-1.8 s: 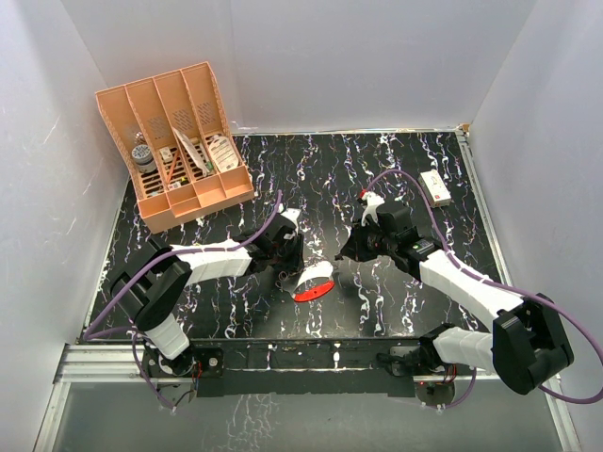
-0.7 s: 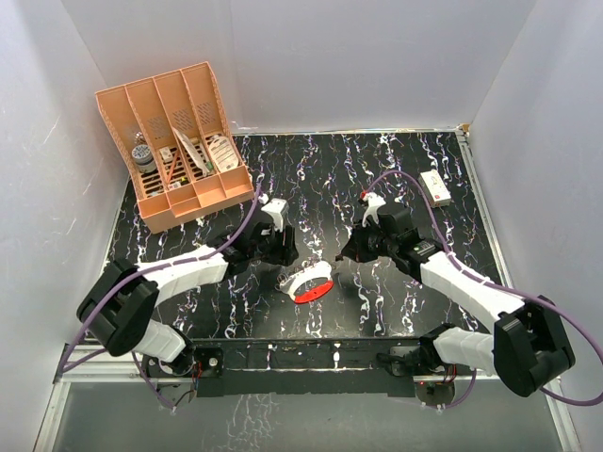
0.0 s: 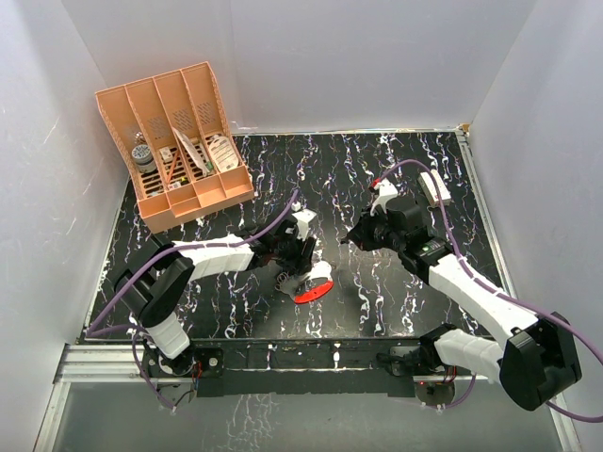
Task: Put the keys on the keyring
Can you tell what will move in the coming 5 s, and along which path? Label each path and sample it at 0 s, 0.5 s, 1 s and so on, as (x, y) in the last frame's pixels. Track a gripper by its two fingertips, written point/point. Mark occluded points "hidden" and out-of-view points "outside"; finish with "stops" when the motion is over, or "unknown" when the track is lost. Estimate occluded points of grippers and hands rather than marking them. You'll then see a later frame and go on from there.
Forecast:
metal keyring plate with red handle: (310, 282) (309, 281) (306, 276) (303, 270) (301, 268) (302, 268) (306, 270) (311, 272) (321, 277) stops
small black-headed key: (344, 243) (345, 243) (347, 243) (346, 246) (344, 247) (344, 250) (344, 251) (344, 251) (345, 252) (345, 259) (346, 263)
robot's left gripper: (298, 262)/(311, 268) (306, 263)/(309, 265) (303, 255)/(305, 256) (282, 238)/(304, 239) (275, 218)/(299, 226) (243, 244)/(273, 251) (246, 253)/(277, 261) (253, 259)/(284, 267) (266, 268)/(298, 277) (279, 250)/(305, 262) (292, 253)/(306, 263)
robot's right gripper: (347, 234)/(349, 234) (349, 234)/(350, 234) (350, 235)/(351, 235) (350, 238)/(352, 238) (347, 238)/(348, 238) (347, 241)/(348, 240) (348, 244)/(349, 243) (348, 243)/(349, 243) (349, 244)/(350, 244) (349, 253)/(350, 252) (349, 255)/(350, 254)

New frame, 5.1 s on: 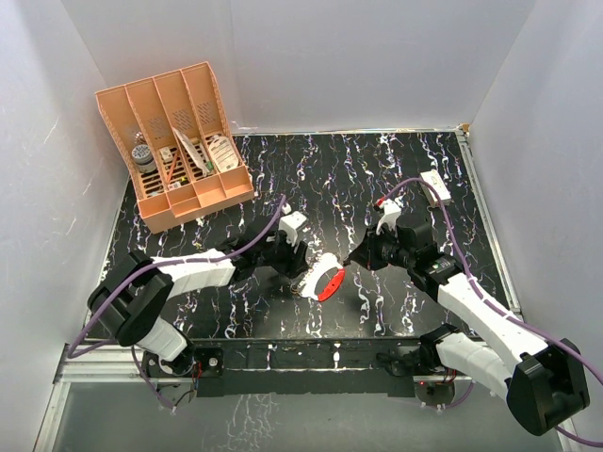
small black-headed key: (346, 264) (345, 264) (346, 265) (346, 265) (344, 266) (337, 276) (329, 284) (323, 285) (322, 284) (327, 290) (331, 303)
robot's left gripper: (296, 257)/(308, 267) (303, 266)/(313, 278) (307, 261)/(317, 273) (308, 265)/(317, 276) (307, 268)/(315, 279) (305, 273)/(313, 283) (303, 272)/(311, 283) (300, 268)/(308, 280) (296, 266)/(305, 278) stops
robot's right gripper: (349, 255)/(350, 255) (350, 257)/(351, 257) (350, 257)/(351, 257) (350, 257)/(351, 257) (350, 258)/(350, 257) (346, 263)/(346, 262) (334, 282)/(334, 281) (329, 281)/(329, 280) (326, 273)/(327, 272) (326, 287)/(327, 286) (332, 300)/(333, 300)

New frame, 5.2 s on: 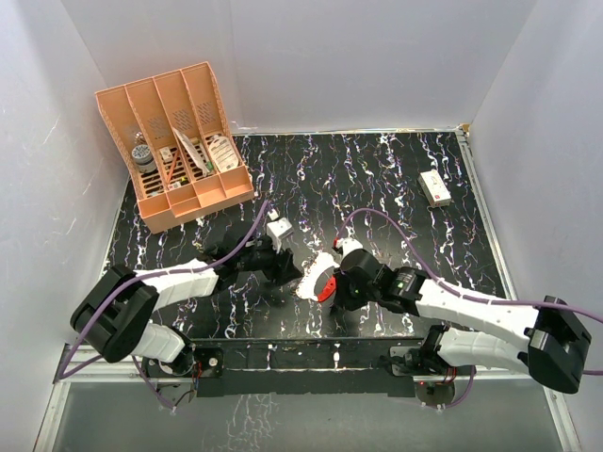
small black-headed key: (333, 310) (334, 307) hidden hidden hidden (312, 291) stops
robot's right gripper: (335, 302)/(336, 302) (335, 302)/(336, 301) (329, 295)/(330, 294) (323, 288)/(324, 288) (316, 284)/(317, 283) (311, 278)/(312, 278) (307, 274)/(308, 273) stops

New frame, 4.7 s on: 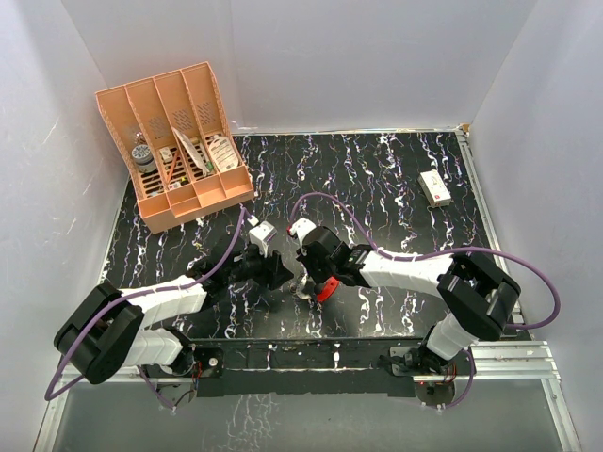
robot's left gripper: (281, 265)/(293, 274) (281, 265)/(293, 274) (281, 265)/(293, 274) (280, 265)/(292, 274) (279, 266)/(291, 275) (279, 266)/(291, 275) (276, 268)/(288, 277) (268, 264)/(281, 270) (266, 266)/(279, 271) (266, 266)/(278, 271) (270, 269)/(282, 275)

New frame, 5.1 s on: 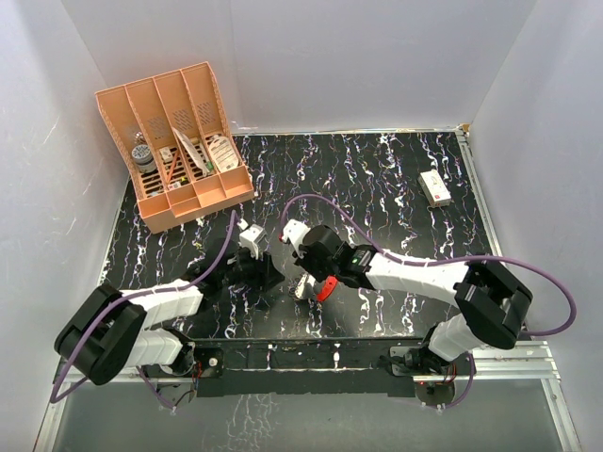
small black-headed key: (301, 299) (274, 300) (279, 297) (280, 296) (283, 296) (284, 296) (281, 294) (280, 292) (290, 293) (299, 295) (299, 297)
robot's left gripper: (273, 270)/(284, 276) (281, 275)/(291, 281) (290, 271)/(300, 277) (298, 272)/(305, 277) (303, 274)/(307, 277) (301, 273)/(307, 279) (301, 275)/(305, 278) (303, 276)/(304, 276) (299, 266)/(300, 266) stops
robot's right gripper: (307, 267)/(308, 266) (316, 276)/(317, 275) (317, 269)/(318, 268) (318, 284)/(319, 283) (321, 287)/(322, 287) (321, 288)/(322, 287) (321, 288)/(322, 287) (321, 288)/(322, 288) (317, 295)/(318, 294) (309, 285)/(310, 284) (308, 274)/(309, 273)

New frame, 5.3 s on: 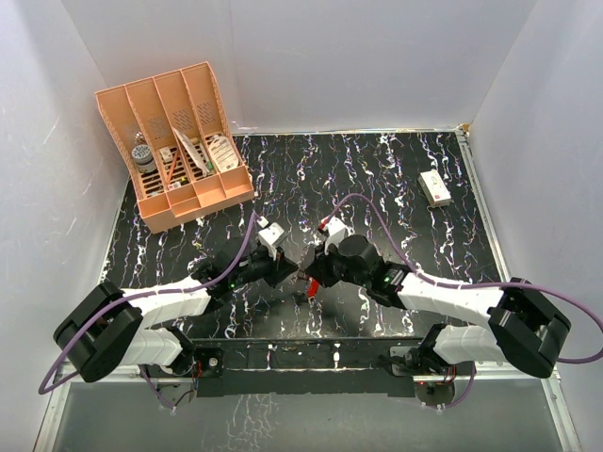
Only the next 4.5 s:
metal keyring plate with red handle: (309, 271) (310, 271) (311, 271) (311, 271) (310, 271) (307, 270) (301, 273) (309, 260) (306, 260) (296, 258)
small black-headed key: (300, 298) (300, 299) (301, 299) (301, 299) (301, 299) (304, 298) (314, 293) (316, 264) (310, 267) (296, 261)
robot's left gripper: (298, 266)/(299, 267) (298, 267)/(299, 268) (299, 269)/(300, 270) (299, 269)/(300, 270) (299, 268)/(300, 269) (299, 266)/(300, 267) (298, 260)/(299, 261) (302, 248)/(303, 249) (304, 247)/(305, 248) (295, 241)/(296, 243)
robot's right gripper: (305, 270)/(306, 270) (303, 268)/(304, 268) (301, 267)/(302, 267) (302, 268)/(303, 268) (303, 267)/(304, 267) (304, 265)/(305, 265) (305, 259)/(314, 256) (314, 238)/(321, 234) (311, 237)/(318, 231) (317, 240)/(325, 230)

